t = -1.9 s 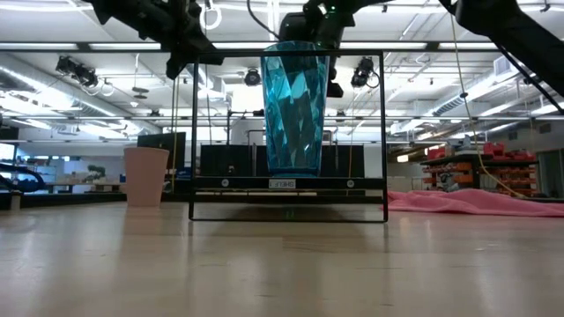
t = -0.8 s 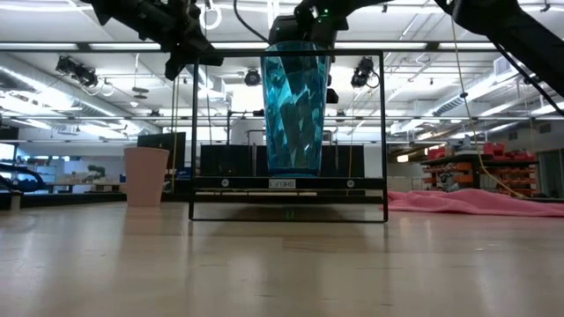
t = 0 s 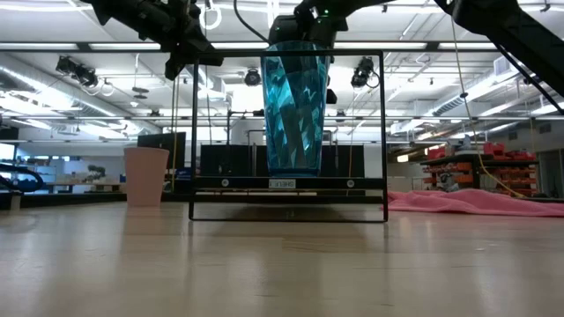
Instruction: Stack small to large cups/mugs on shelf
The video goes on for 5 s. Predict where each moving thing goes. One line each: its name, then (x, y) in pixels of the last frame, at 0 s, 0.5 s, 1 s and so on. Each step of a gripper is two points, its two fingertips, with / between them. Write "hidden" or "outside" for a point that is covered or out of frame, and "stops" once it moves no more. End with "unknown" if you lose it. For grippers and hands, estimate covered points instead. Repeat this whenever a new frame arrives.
pink plastic cup: (145, 176) (145, 176) (145, 176) (145, 176) (145, 176) (145, 176) (145, 176) (145, 176) (145, 176) (145, 176) (173, 147)
robot's left gripper: (221, 63)/(222, 60) (221, 64)/(222, 60) (221, 64)/(222, 60) (221, 64)/(222, 60) (207, 85)/(209, 82) (142, 126)/(147, 124) (129, 148)/(137, 147) (134, 155)/(142, 154) (132, 157)/(138, 156) (132, 159)/(136, 159) (153, 145)/(153, 145)
robot's right gripper: (301, 123)/(302, 124) (300, 123)/(303, 125) (307, 124)/(310, 126) (307, 122)/(309, 124) (314, 90)/(317, 93) (331, 39)/(333, 43) (334, 36)/(336, 39) (334, 37)/(336, 41) (334, 37)/(336, 41) (334, 37)/(336, 41) (340, 40)/(341, 43)

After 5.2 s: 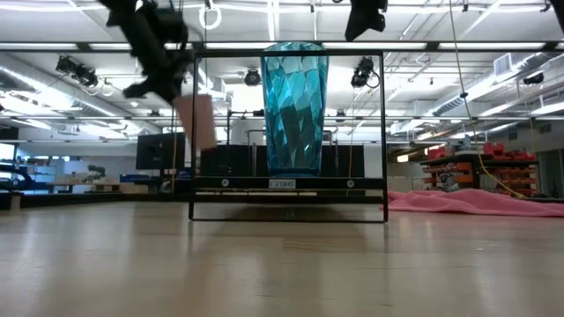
pink plastic cup: (196, 122) (222, 75) (260, 87) hidden hidden hidden hidden hidden hidden hidden hidden
robot's left gripper: (182, 112)/(182, 112) (208, 67)/(208, 67) (245, 73)/(246, 73) (269, 109)/(269, 109) (279, 132)/(279, 132) (279, 140)/(279, 140) (279, 140)/(279, 140) (280, 142)/(281, 141) (278, 143)/(282, 142) (277, 134)/(282, 131) (266, 85)/(269, 82)
robot's right gripper: (346, 38)/(347, 41) (364, 25)/(365, 29) (402, 52)/(403, 56) (387, 83)/(388, 87) (384, 92)/(386, 97) stops

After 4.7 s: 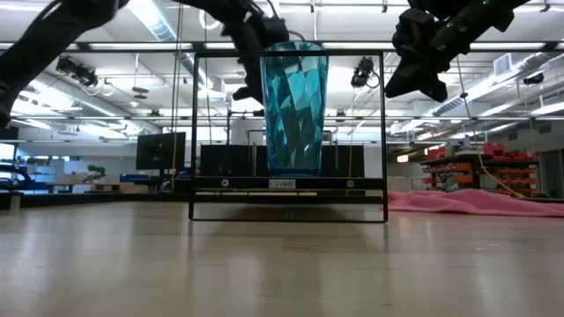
robot's left gripper: (274, 115)/(279, 112) (256, 72)/(260, 69) (227, 33)/(230, 29) outside outside outside outside outside outside outside outside
robot's right gripper: (384, 92)/(386, 96) (384, 83)/(386, 88) (389, 3)/(390, 9) outside outside outside outside outside outside outside outside

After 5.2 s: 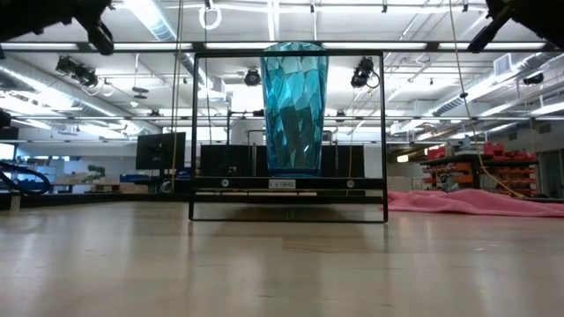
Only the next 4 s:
robot's left gripper: outside (137, 15)/(130, 4) (145, 47)/(140, 37) (154, 97)/(152, 93) stops
robot's right gripper: outside outside (444, 22)/(440, 28) (427, 91)/(426, 94) (425, 102)/(424, 105) stops

